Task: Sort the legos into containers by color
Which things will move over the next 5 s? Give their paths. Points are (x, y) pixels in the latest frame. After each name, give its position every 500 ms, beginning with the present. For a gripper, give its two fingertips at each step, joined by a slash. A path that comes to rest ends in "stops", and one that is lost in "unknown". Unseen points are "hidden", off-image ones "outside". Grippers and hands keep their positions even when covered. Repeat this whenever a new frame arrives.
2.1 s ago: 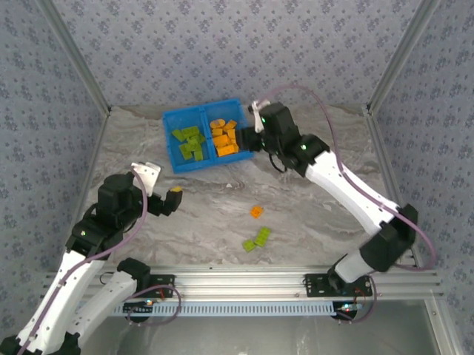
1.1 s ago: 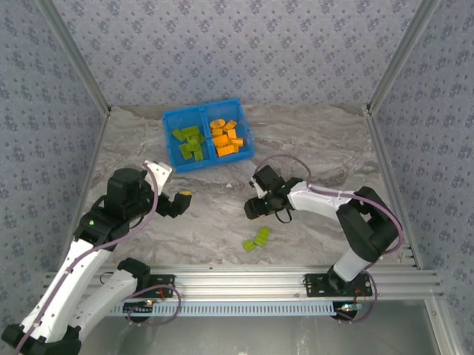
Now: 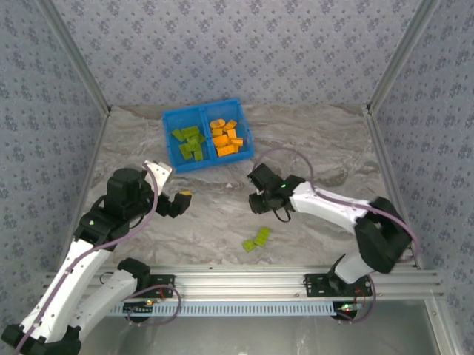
small orange lego brick: hidden (239, 137) (221, 120) (216, 127) (216, 131) stops
robot's left gripper: (164, 178)/(188, 193) (162, 178)/(187, 193) (161, 177)/(186, 192) (161, 177)/(186, 192) (173, 180)/(197, 192) (234, 219)/(253, 238) (246, 234)/(262, 255) (252, 247)/(258, 256) (247, 227)/(252, 234) (198, 136)/(206, 139) (185, 137)/(192, 137)
robot's right gripper: (255, 205)/(262, 202) (239, 137)/(248, 134) (223, 112)/(231, 110) (219, 125)/(230, 122) (229, 101)/(246, 97) (273, 157)/(301, 150) (281, 167)/(309, 162) (281, 167)/(309, 163) (281, 167)/(309, 163) (282, 167)/(310, 164) (285, 170)/(313, 168)

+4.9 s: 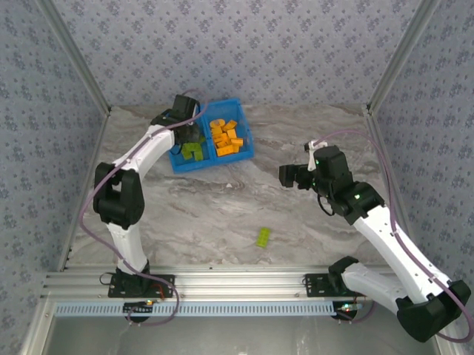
long green lego brick: (263, 237) (263, 237) (263, 237) (263, 237) (263, 237) hidden hidden hidden hidden (194, 135) (193, 134)
robot's left gripper: (185, 133)/(193, 134) (188, 140)/(197, 139) (186, 127)/(200, 126) (246, 193)/(259, 200) (257, 233)/(270, 242) (258, 235)/(265, 240) (253, 221)/(260, 225) (206, 155)/(213, 156) (185, 140)/(192, 140) (184, 141)/(198, 139) (154, 137)/(180, 135)
robot's right gripper: (284, 169)/(312, 167) (285, 171)/(314, 169) (285, 170)/(313, 169) (292, 166)/(321, 168) (302, 164)/(330, 170) (304, 165)/(331, 172) (304, 166)/(330, 174) (305, 167)/(331, 175) (306, 168)/(332, 176) (306, 170)/(332, 178) (316, 171)/(344, 181)

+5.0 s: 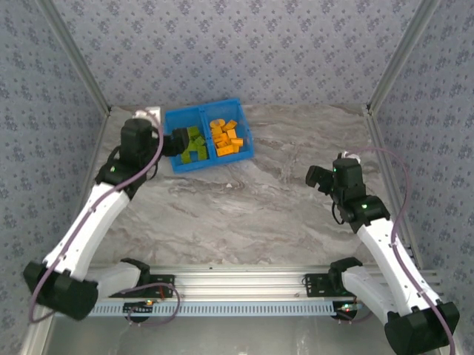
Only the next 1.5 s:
robot's left gripper: (158, 133)/(182, 131) (129, 182)/(158, 179) (122, 184)/(149, 178) (136, 174)/(160, 171)
robot's right gripper: (314, 171)/(342, 181) (336, 178)/(362, 187) (323, 169)/(348, 174) (319, 168)/(345, 170)

